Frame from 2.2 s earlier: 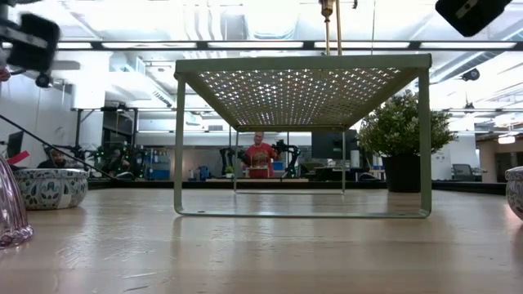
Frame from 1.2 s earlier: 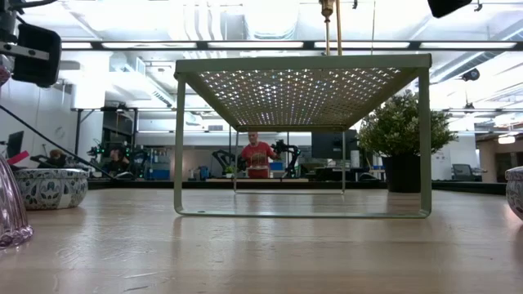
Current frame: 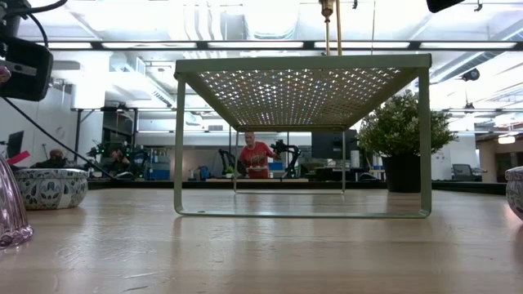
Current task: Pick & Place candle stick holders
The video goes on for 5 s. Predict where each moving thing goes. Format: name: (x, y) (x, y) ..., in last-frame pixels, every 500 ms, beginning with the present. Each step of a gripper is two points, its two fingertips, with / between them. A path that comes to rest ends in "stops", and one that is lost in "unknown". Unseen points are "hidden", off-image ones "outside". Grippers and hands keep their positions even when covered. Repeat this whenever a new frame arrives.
brass candlestick holder: hidden hidden hidden hidden hidden hidden hidden hidden (67, 42) (137, 29) (207, 16)

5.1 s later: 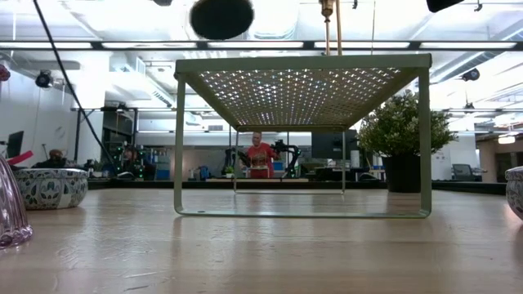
brass candlestick holder: (221, 13) (274, 26) (315, 29) (326, 29) (336, 28) (353, 31) (353, 29) (355, 29) stops
robot's right gripper: outside outside outside outside outside outside/(466, 13) (504, 1)/(466, 17) stops

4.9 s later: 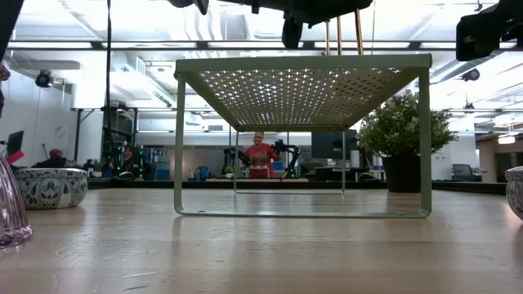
purple ribbed glass candle holder: (4, 176) (4, 176) (4, 176) (4, 176) (4, 176) (4, 176) (4, 176) (4, 178) (1, 188) (5, 175) (13, 160)

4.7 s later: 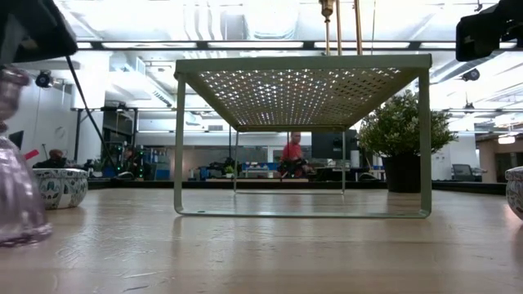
purple ribbed glass candle holder: (8, 163) (16, 158) (9, 43) (51, 9) (165, 18) (246, 34) hidden hidden hidden hidden hidden
robot's left gripper: outside outside outside outside outside (237, 3)/(237, 3) (263, 34)/(263, 35) (270, 59)/(270, 59) (277, 60)/(277, 60) (280, 64)/(279, 64) (282, 62)/(282, 63)

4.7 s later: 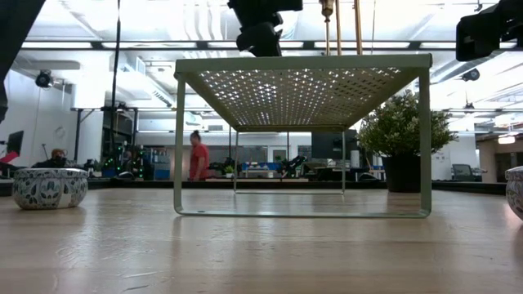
robot's left gripper: (280, 63)/(280, 64) (284, 61)/(284, 62) (287, 59)/(287, 60) (276, 41)/(277, 41) (212, 19)/(212, 18) outside outside outside outside outside outside

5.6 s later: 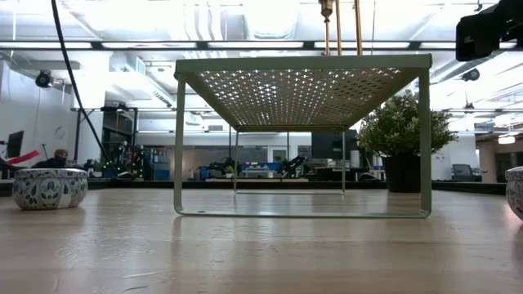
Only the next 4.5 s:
pink ribbed glass candle holder: hidden hidden (254, 16) (264, 37) (274, 58) (277, 65) (280, 68) (289, 70) stops
robot's left gripper: outside outside outside (273, 4)/(273, 3) (274, 42)/(274, 41) (275, 50)/(275, 50) (278, 50)/(278, 49) (289, 44)/(289, 44) (285, 28)/(286, 28) (267, 41)/(267, 41)

